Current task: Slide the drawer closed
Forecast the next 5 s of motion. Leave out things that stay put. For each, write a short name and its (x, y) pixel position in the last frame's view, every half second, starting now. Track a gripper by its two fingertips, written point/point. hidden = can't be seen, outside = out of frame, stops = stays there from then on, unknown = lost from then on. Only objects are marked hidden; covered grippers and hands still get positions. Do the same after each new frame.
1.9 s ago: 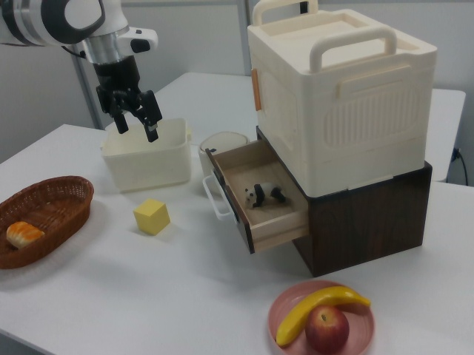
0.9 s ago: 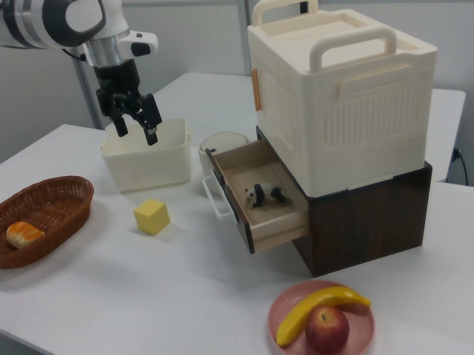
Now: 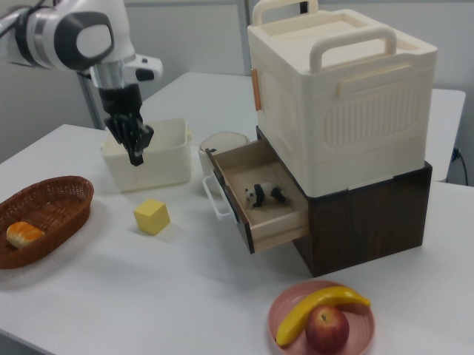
wooden drawer with white handle: (267, 192) (267, 192) (267, 192) (269, 192) (278, 189) (287, 186) (298, 183) (309, 180) (318, 178) (322, 176) (322, 176)
toy panda: (264, 195) (264, 195) (264, 195) (267, 194) (276, 191) (284, 189) hidden hidden hidden hidden hidden
gripper: (140, 166)/(137, 164) (183, 197)/(183, 197) (198, 205)/(198, 205) (203, 200)/(202, 200) (209, 201)/(209, 201) (228, 196)/(227, 195) (245, 190)/(245, 190) (253, 188)/(252, 188) (265, 196)/(265, 196) (268, 198)/(268, 198) (269, 198)/(269, 198)

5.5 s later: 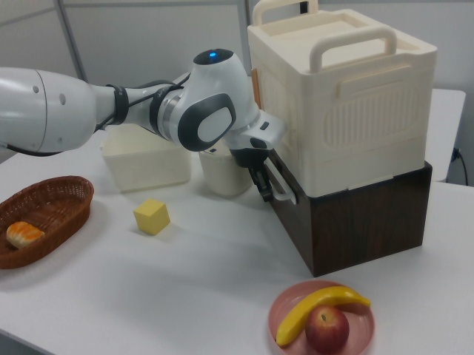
gripper: (269, 199)/(269, 199) (254, 192)/(254, 192) (190, 156)/(190, 156) (148, 131)/(128, 128) (146, 116)/(115, 111) (148, 119)/(117, 114) (148, 119)/(117, 114) (149, 120)/(118, 114) (149, 120)/(118, 115) (152, 126)/(121, 121) (154, 133)/(124, 127)

